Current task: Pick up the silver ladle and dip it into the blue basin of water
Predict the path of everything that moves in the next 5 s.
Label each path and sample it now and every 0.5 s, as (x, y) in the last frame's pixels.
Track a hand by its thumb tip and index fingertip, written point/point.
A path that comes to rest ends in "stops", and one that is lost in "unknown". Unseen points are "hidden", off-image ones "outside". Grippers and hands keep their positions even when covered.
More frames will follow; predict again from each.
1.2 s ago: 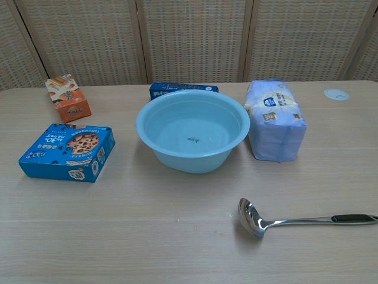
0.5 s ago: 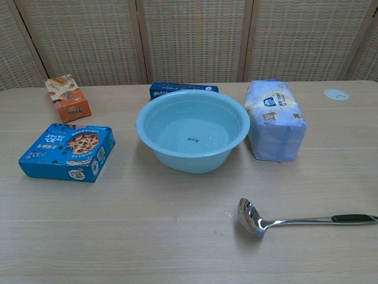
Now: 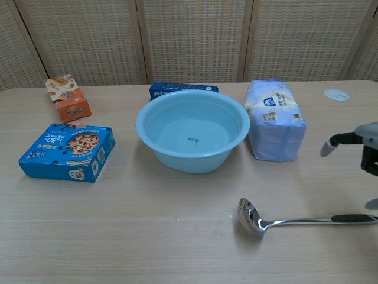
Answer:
silver ladle: (299, 221) (299, 221) (299, 221) (299, 221) (299, 221) (298, 221) (297, 212) (294, 180) (283, 127) (251, 79) (229, 83)
five-fingered robot hand: (367, 205)/(323, 154) (336, 216)/(315, 185) (331, 222)/(320, 202) (340, 226)/(329, 211) (338, 227)/(330, 215) (335, 225)/(329, 215) (337, 211)/(332, 202) (342, 172)/(335, 162) (331, 116)/(324, 107) (286, 67)/(281, 60) (258, 68)/(254, 61)

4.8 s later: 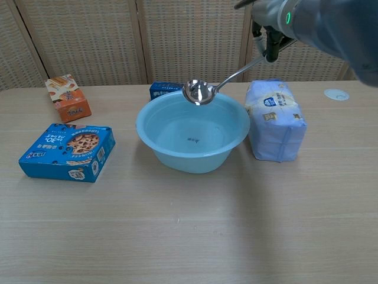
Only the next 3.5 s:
silver ladle: (235, 75) (220, 95) (220, 95) (220, 108) (220, 115) (221, 104) (232, 89) (242, 75)
five-fingered robot hand: (266, 61)/(262, 53) (245, 79)/(241, 72) (236, 82)/(232, 75) (235, 100)/(230, 94) (240, 107)/(235, 99) (248, 93)/(243, 85) (259, 77)/(254, 69) (267, 63)/(262, 56)

